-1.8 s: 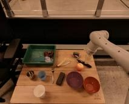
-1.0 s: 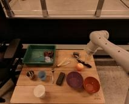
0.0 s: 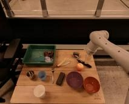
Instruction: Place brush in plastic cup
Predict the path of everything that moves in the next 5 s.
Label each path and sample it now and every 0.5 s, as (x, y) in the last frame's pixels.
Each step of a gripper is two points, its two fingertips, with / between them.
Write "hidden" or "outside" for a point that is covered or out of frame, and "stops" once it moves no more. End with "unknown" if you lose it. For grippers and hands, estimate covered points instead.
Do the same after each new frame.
robot's right gripper: (86, 63)/(85, 52) (86, 63)/(85, 52) (87, 62)/(87, 52) (82, 61)/(85, 51) (78, 61)/(82, 51) (77, 62)/(81, 52) (76, 61)/(81, 52) (75, 60)/(81, 52) (76, 61)/(83, 54) (76, 62)/(82, 56) (79, 60)/(80, 59)

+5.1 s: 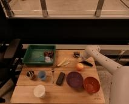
black-handled dish brush: (83, 59) (80, 56) (72, 57) (69, 61) (66, 63) (61, 64) (56, 66) (53, 67) (52, 68) (49, 69) (47, 70)
robot's right gripper: (79, 60)/(80, 59) (78, 57)/(78, 57) (72, 59)/(72, 59) (67, 65)/(67, 64) (67, 65)/(67, 64) (65, 65)/(65, 64) (56, 68)/(56, 67) (53, 70)/(53, 69) (53, 70)/(53, 70) (48, 72)/(48, 71) (46, 73)/(46, 72)

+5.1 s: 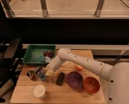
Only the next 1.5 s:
black-handled dish brush: (47, 70) (47, 71) (47, 72) (47, 75)
robot's right gripper: (46, 73)/(46, 72) (46, 75)/(46, 72) (47, 79)/(46, 69) (47, 80)/(46, 69)

